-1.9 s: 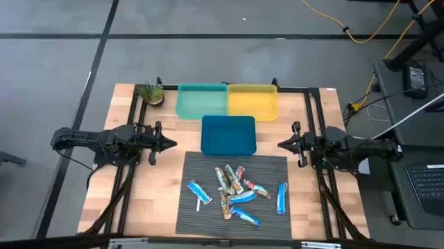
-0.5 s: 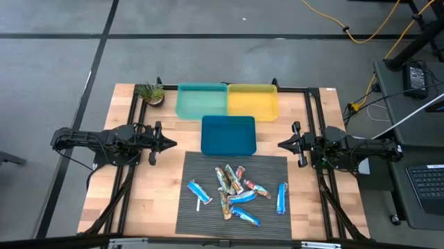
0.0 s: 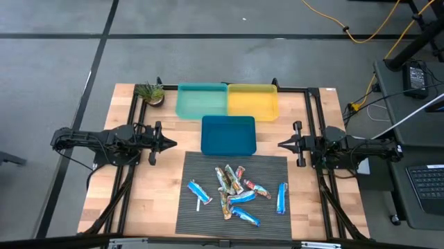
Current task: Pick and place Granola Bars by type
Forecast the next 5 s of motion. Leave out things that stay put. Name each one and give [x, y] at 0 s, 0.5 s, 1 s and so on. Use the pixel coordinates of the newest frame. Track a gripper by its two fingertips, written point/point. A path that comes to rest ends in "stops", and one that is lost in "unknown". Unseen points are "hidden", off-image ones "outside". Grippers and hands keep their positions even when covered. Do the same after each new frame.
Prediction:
robot's left gripper: [178, 144]/[178, 145] [178, 144]/[178, 145] [178, 144]/[178, 144] [175, 128]/[175, 128] [171, 126]/[171, 127] [183, 153]/[182, 155] [194, 165]/[194, 167] [196, 172]/[194, 180] [194, 180]/[191, 192] [197, 179]/[194, 190] [197, 184]/[194, 195]
robot's right gripper: [278, 145]/[278, 144] [278, 144]/[278, 143] [279, 143]/[279, 142] [281, 140]/[281, 139] [283, 134]/[283, 133] [280, 123]/[280, 122] [278, 128]/[278, 127] [278, 131]/[278, 130] stops

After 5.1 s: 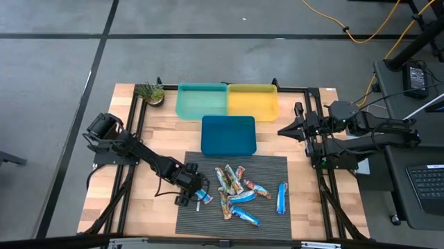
blue granola bar: [201, 192] [201, 194] [212, 181] [211, 150] [206, 113] [202, 85] [199, 87] [200, 97] [201, 101] stops
robot's left gripper: [197, 184]/[194, 195] [197, 187]/[195, 193] [208, 179]/[208, 182] [211, 158]/[212, 161] [208, 122]/[209, 124] [193, 85]/[195, 87] [192, 85]/[193, 86] [195, 100]/[196, 102] [197, 99]/[198, 100] [196, 98]/[198, 101] [201, 93]/[204, 98]
robot's right gripper: [278, 134]/[277, 133] [278, 134]/[277, 133] [278, 134]/[277, 133] [278, 134]/[277, 133] [277, 130]/[277, 128] stops

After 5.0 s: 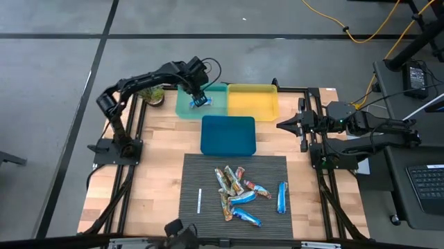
robot's left gripper: [201, 93]/[204, 98] [213, 110]/[213, 117] [228, 140]/[227, 148] [230, 156]/[229, 164] [227, 179]/[224, 186] [226, 178]/[223, 186] [222, 171]/[218, 182] [222, 170]/[218, 181] [223, 172]/[219, 183] [222, 174]/[220, 180] [220, 173]/[220, 176]

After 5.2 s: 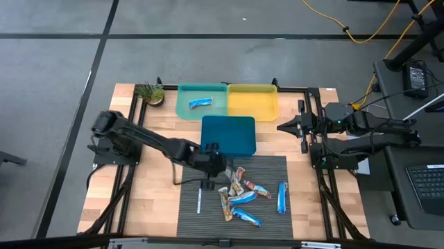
brown and blue granola bar: [227, 171] [207, 167] [194, 167] [201, 156] [212, 142] [217, 142] [222, 141] [223, 140] [223, 138] [223, 138] [231, 131]
robot's left gripper: [223, 167]/[223, 170] [213, 163]/[212, 167] [199, 166]/[198, 170] [204, 153]/[203, 157] [216, 140]/[216, 144] [221, 138]/[222, 141] [223, 139]/[224, 143] [224, 138]/[225, 141] [225, 136]/[225, 140] [214, 136]/[214, 146] [211, 138]/[211, 149]
robot's right gripper: [277, 129]/[277, 128] [277, 129]/[277, 127] [277, 126]/[277, 125] [266, 138]/[264, 127] [250, 136]/[245, 119] [239, 149]/[232, 131] [229, 149]/[222, 131] [226, 148]/[220, 133] [223, 141]/[222, 139] [224, 141]/[223, 139] [229, 134]/[229, 132]

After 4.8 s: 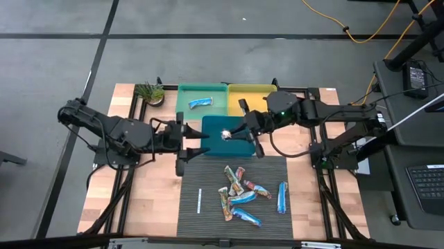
brown and blue granola bar: [226, 135] [238, 124] [248, 111] [259, 94] [267, 84] [266, 88] [263, 94] [260, 100] stops
robot's right gripper: [226, 138]/[225, 135] [237, 128]/[237, 125] [251, 115]/[251, 113] [261, 96]/[261, 94] [264, 87]/[264, 86] [258, 91]/[258, 89] [254, 94]/[255, 93] [253, 99]/[254, 99] [255, 104]/[255, 103] [255, 105]/[256, 102] [255, 96]/[256, 93]

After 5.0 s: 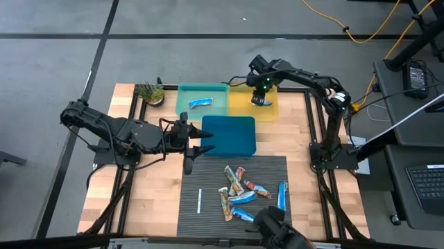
robot's left gripper: [214, 136]/[216, 146] [214, 137]/[215, 148] [214, 140]/[215, 151] [212, 144]/[213, 154] [222, 154]/[221, 163] [227, 162]/[225, 171] [231, 165]/[227, 174] [232, 170]/[228, 179] [233, 170]/[229, 179] [232, 174]/[229, 181] [231, 175]/[230, 179]
robot's right gripper: [255, 96]/[256, 93] [256, 88]/[257, 83] [256, 98]/[257, 93] [265, 126]/[265, 120] [275, 140]/[273, 134] [276, 144]/[274, 138] stops

